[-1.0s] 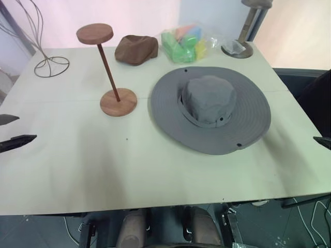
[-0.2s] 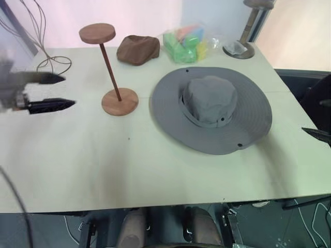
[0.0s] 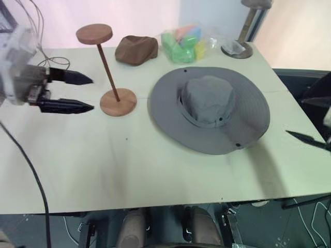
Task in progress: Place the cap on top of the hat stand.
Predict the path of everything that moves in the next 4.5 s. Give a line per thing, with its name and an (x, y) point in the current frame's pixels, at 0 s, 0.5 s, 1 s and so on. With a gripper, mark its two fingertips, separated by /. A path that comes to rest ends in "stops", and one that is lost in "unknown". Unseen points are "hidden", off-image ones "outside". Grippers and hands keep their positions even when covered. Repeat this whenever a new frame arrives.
gray wide-brimmed hat: (210, 109) (210, 109) (208, 107) (206, 101) (213, 19) (151, 3) (122, 36) (92, 70) (90, 72) (88, 72)
left gripper: (94, 82)/(94, 107) (127, 95)/(119, 122) (132, 95)/(123, 120) (131, 92)/(122, 118) (89, 74)/(93, 97) (7, 75)/(20, 89) outside outside outside outside
right gripper: (300, 101)/(285, 131) (245, 135)/(236, 159) (226, 121)/(219, 145) (215, 130)/(217, 134) (246, 22)/(245, 25) (167, 1)/(168, 3) (146, 38)/(147, 40) (126, 74)/(127, 77) (131, 73)/(129, 84) (137, 69)/(132, 90)

